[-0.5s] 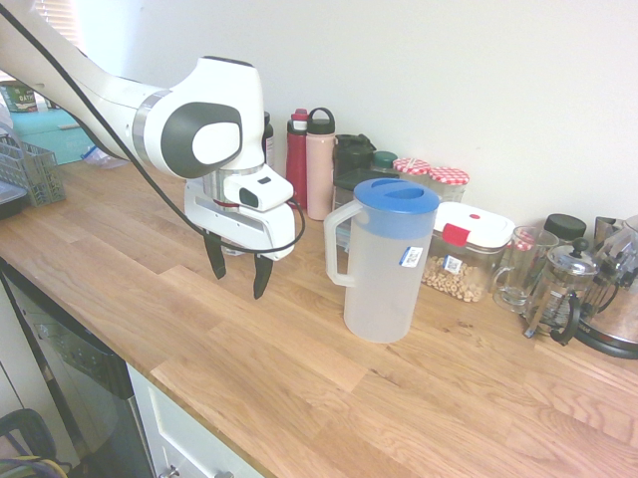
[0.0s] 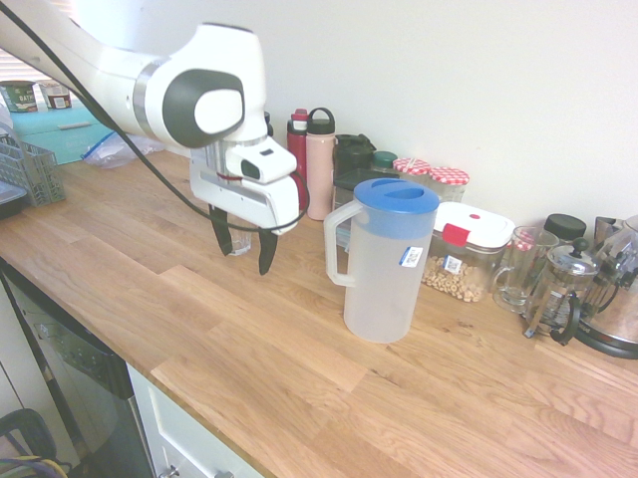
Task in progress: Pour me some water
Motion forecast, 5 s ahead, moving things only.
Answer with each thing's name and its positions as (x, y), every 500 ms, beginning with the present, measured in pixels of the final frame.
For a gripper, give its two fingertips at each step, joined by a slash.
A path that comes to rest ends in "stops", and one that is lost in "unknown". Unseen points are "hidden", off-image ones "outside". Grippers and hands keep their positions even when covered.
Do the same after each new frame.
translucent pitcher with blue lid: (384, 259) (384, 259) (384, 259) (384, 259) (384, 259) (384, 259) (382, 258) (379, 255) (371, 226) (332, 200) (288, 190)
gripper: (265, 263)/(232, 246) (284, 188)/(254, 172) (326, 220)/(297, 200) (353, 244)/(325, 220) (367, 250)/(338, 226) (363, 249)/(339, 229) (354, 246)/(343, 236) (349, 245)/(346, 242) (346, 221)/(342, 218) (312, 192)/(306, 190) (283, 178)/(278, 177)

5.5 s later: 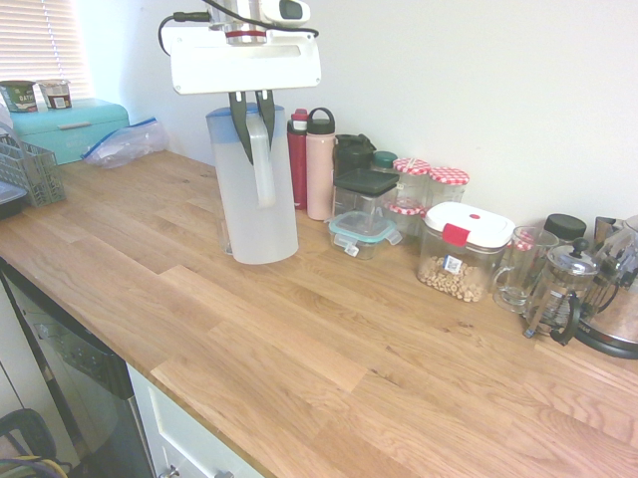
translucent pitcher with blue lid: (253, 184) (258, 191) (263, 198) (266, 202) (268, 205) (259, 187) (281, 185) (320, 193) (345, 217) (366, 244) (369, 256)
gripper: (265, 160)/(259, 161) (268, 163)/(263, 164) (264, 159)/(259, 161) (262, 163)/(258, 165) (264, 163)/(260, 165) (255, 153)/(251, 155) (278, 131)/(273, 133) (308, 174)/(303, 174) (346, 211)/(341, 210) (352, 241)/(347, 240) (352, 256)/(347, 254)

